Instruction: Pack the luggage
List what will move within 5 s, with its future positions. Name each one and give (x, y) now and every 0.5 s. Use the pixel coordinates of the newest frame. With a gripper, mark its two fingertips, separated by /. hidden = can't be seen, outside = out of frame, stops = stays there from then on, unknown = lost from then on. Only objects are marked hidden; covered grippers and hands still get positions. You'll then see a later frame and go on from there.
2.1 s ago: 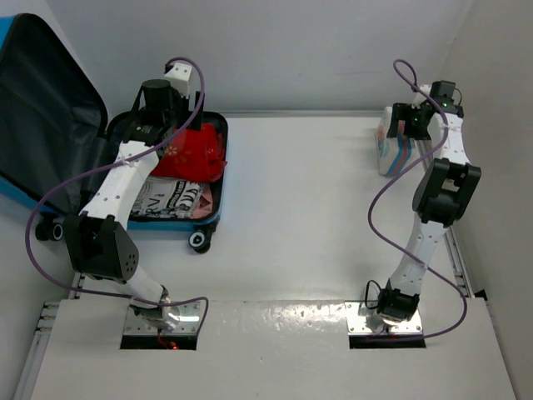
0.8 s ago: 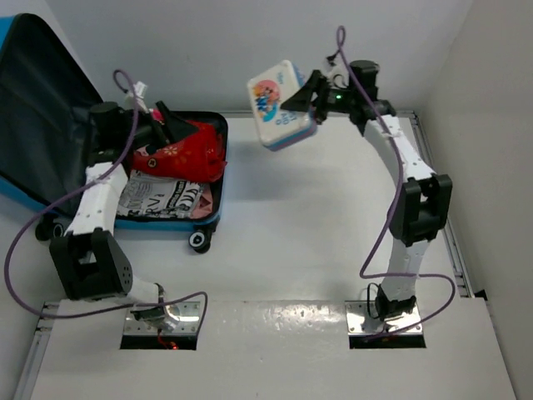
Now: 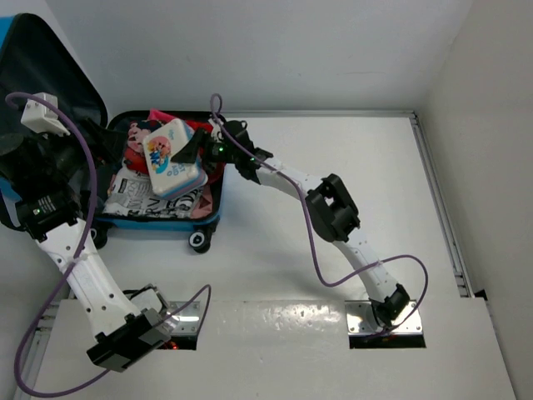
blue suitcase with fish print: (105, 147) (105, 147) (105, 147) (105, 147) (105, 147) (105, 147) (105, 147) (105, 147) (106, 145) (138, 158) (147, 169)
robot's left gripper: (93, 138)/(124, 133) (87, 141)/(119, 135) (61, 119)/(98, 113) outside/(27, 59) outside/(31, 84) (15, 76)/(23, 77) (61, 47)/(100, 62) outside/(7, 76) outside (220, 49)/(240, 78) (202, 23)/(241, 40)
robot's right gripper: (174, 159)/(185, 166) (167, 164)/(178, 171) (176, 139)/(197, 141) (228, 117)/(246, 118) (242, 119)/(259, 120) (248, 129)/(265, 130) (269, 128)/(286, 130) (267, 127)/(284, 129) (265, 130)/(282, 131) (284, 131)/(300, 135) (299, 144)/(315, 148)

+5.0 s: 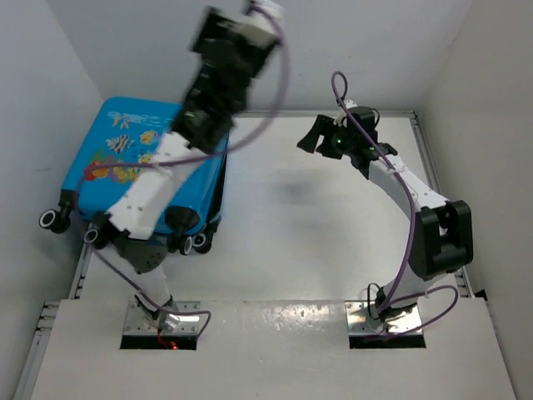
blue suitcase with fish print: (147, 169) (147, 169) (147, 169) (148, 169) (151, 168) (152, 168) (154, 168) (203, 165) (223, 161) stops
robot's left gripper: (201, 23)/(241, 39) (34, 134)/(75, 132) (35, 177)/(68, 170) (34, 186)/(61, 182) (94, 154)/(113, 156) (78, 156)/(98, 154) (59, 191)/(75, 189) (123, 194)/(135, 194) (138, 189)/(157, 189) (141, 189)/(161, 188) (146, 192)/(165, 191)
robot's right gripper: (299, 144)/(315, 148) (230, 193)/(243, 176) (231, 228)/(239, 217) (223, 215)/(234, 203) (238, 212)/(261, 201) (250, 209)/(273, 200) (245, 206)/(268, 196) (248, 210)/(271, 199) (277, 206)/(299, 195) (285, 195)/(302, 182) (288, 181)/(304, 167)

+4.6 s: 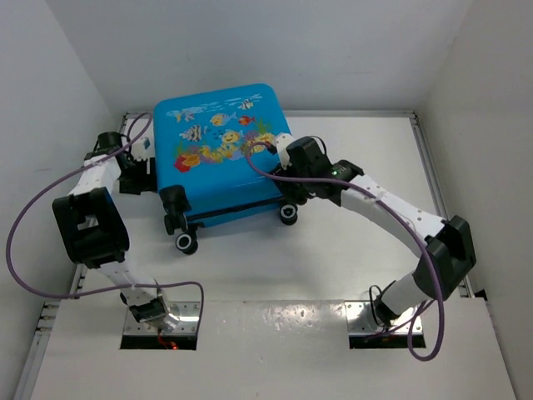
blue suitcase with fish print: (223, 160) (221, 157) (220, 156) (219, 155) (219, 155) (219, 155) (219, 156) (218, 163) (218, 168) (223, 165) (238, 139)
robot's left gripper: (143, 192)/(162, 191) (146, 191)/(164, 189) (150, 202)/(160, 202) (151, 205)/(159, 212) (159, 190)/(165, 200) (168, 194)/(170, 200) (171, 200)/(171, 200) (173, 214)/(173, 214) (174, 227)/(174, 227) (192, 223)/(192, 223) (184, 172)/(184, 172)
robot's right gripper: (285, 190)/(301, 176) (289, 181)/(304, 167) (285, 177)/(302, 165) (287, 177)/(304, 166) (289, 179)/(306, 168) (290, 179)/(307, 169) (290, 180)/(308, 169) (294, 182)/(312, 171) (296, 187)/(314, 177) (308, 171)/(328, 164) (302, 168)/(321, 163)

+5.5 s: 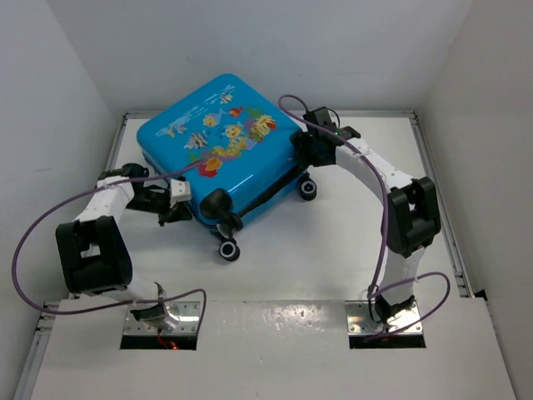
blue suitcase with fish print: (223, 157) (227, 155) (235, 149) (236, 148) (236, 149) (240, 150) (245, 152) (253, 154) (263, 152) stops
robot's left gripper: (193, 217)/(193, 217) (214, 201)/(216, 222) (192, 171)/(194, 175) (138, 101)/(148, 102) (164, 130)/(173, 131) (167, 133)/(176, 135) (170, 139)/(180, 140) (173, 143)/(190, 146) (182, 145)/(198, 146) (182, 145)/(198, 146) (184, 161)/(198, 163)
robot's right gripper: (305, 164)/(325, 162) (305, 144)/(316, 143) (340, 182)/(340, 182) (311, 160)/(321, 166) (308, 130)/(322, 125) (288, 207)/(300, 194) (286, 205)/(292, 198) (294, 221)/(311, 202) (340, 152)/(356, 152) (360, 166)/(360, 166) (324, 153)/(324, 153)

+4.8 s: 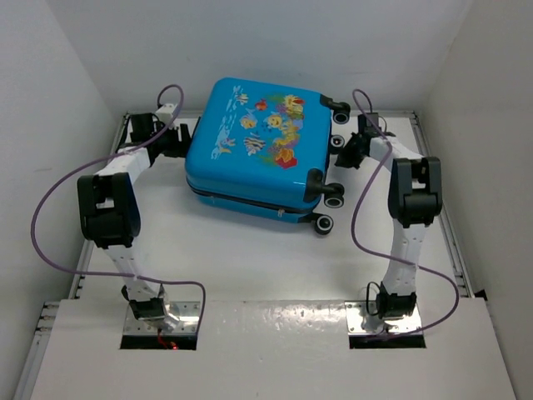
blue suitcase with fish print: (263, 152) (265, 153) (266, 153) (266, 153) (266, 153) (267, 153) (268, 153) (259, 145) (252, 141) stops
robot's left gripper: (184, 148)/(198, 150) (185, 170)/(200, 172) (150, 159)/(162, 157) (183, 177)/(192, 172) (190, 172)/(198, 166) (196, 169)/(200, 167) (199, 168)/(200, 167) (191, 166)/(192, 166) (187, 166)/(187, 166) stops
robot's right gripper: (337, 163)/(337, 163) (318, 139)/(318, 139) (345, 115)/(353, 120) (356, 143)/(366, 145) (347, 169)/(349, 168) (329, 221)/(329, 221) (308, 214)/(308, 214) (295, 202)/(295, 202) (308, 179)/(311, 176) (311, 193)/(318, 191) (306, 197)/(315, 194)

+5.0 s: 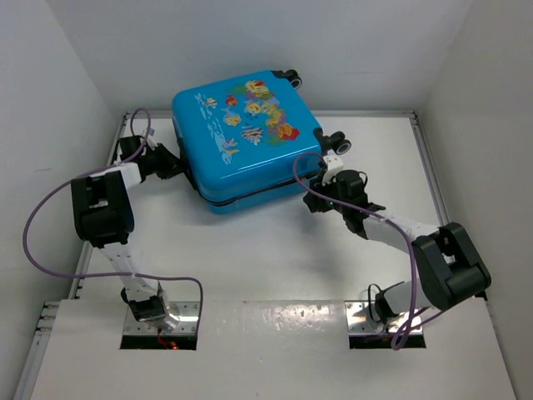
blue suitcase with fish print: (252, 141) (251, 142) (251, 142) (251, 142) (245, 137) (239, 132) (233, 127) (229, 126) (228, 125) (221, 128) (182, 140)
robot's left gripper: (185, 167)/(186, 166) (185, 168)/(186, 167) (185, 168)/(186, 167) (185, 168)/(186, 167) (182, 170)/(183, 168) (171, 166)/(172, 165) (161, 149)/(162, 148) (155, 142)/(156, 141) (145, 146)/(157, 139) (89, 106)/(117, 97) (157, 174)/(183, 164)
robot's right gripper: (305, 197)/(315, 194) (299, 191)/(305, 189) (299, 182)/(301, 181) (300, 182)/(300, 182) (312, 179)/(312, 179) (319, 172)/(319, 172) (306, 153)/(306, 153) (296, 132)/(296, 132) (285, 112)/(285, 112) (281, 120)/(281, 120) (245, 150)/(245, 150)

